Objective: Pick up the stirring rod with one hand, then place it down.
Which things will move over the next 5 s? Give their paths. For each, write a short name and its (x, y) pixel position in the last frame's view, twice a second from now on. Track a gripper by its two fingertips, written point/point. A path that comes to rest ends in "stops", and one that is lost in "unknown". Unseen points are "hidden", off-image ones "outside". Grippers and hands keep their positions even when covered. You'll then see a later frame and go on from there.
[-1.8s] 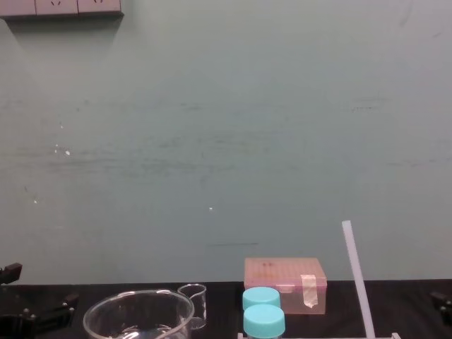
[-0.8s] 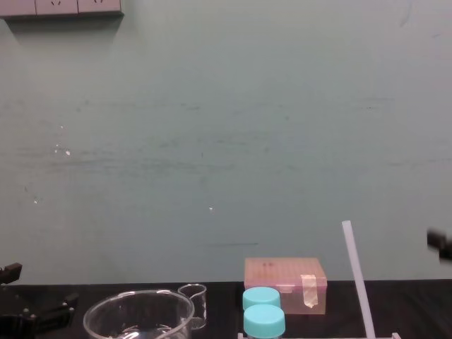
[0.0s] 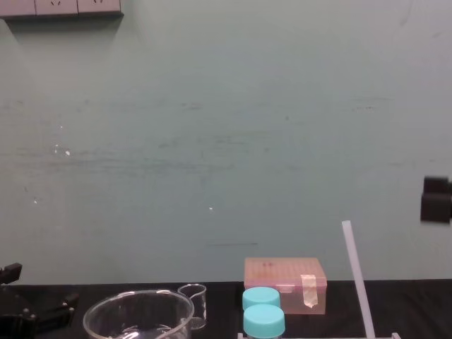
white stirring rod: (363, 302) (363, 302) (363, 302) (363, 302) (364, 302) (365, 302) (367, 278) (373, 216) (378, 155) (378, 130) (377, 130)
right gripper: (426, 186)/(423, 208) (391, 217)/(385, 243) (357, 249)/(346, 278) (348, 255)/(338, 282) (348, 258)/(340, 278) (349, 262)/(345, 273) (353, 237)/(352, 243) (362, 171)/(361, 174) (371, 104)/(370, 105) (372, 77)/(371, 77) (371, 77)/(370, 77)

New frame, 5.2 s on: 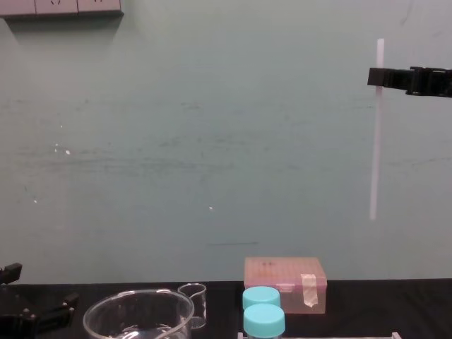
white stirring rod: (377, 129) (377, 129) (377, 129) (377, 129) (377, 129) (377, 129) (377, 129) (388, 116) (414, 136) (422, 214) (409, 257)
right gripper: (371, 76)/(370, 77) (371, 76)/(370, 77) (371, 76)/(370, 77) (371, 76)/(370, 77) (371, 76)/(370, 77) (371, 76)/(370, 77) (371, 76)/(370, 77) (383, 58)/(382, 58) (408, 67)/(408, 66) (415, 138)/(414, 140) (402, 183)/(400, 187)

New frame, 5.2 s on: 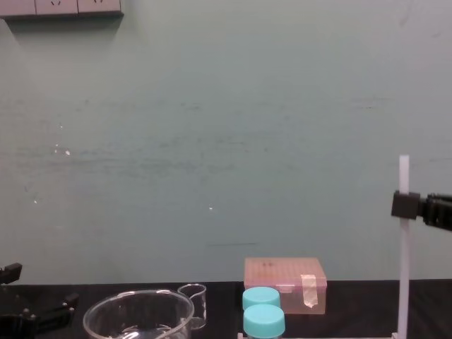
white stirring rod: (404, 274) (394, 293) (393, 308) (404, 315) (415, 321) (416, 323) (427, 328) (446, 335) (450, 337) stops
right gripper: (396, 201)/(394, 206) (387, 226)/(384, 231) (380, 244)/(377, 250) (380, 251)/(374, 260) (379, 258)/(371, 269) (381, 257)/(368, 274) (400, 199)/(377, 214) (429, 105)/(395, 113) (426, 136)/(411, 136) (411, 191)/(406, 189) (409, 199)/(404, 197)

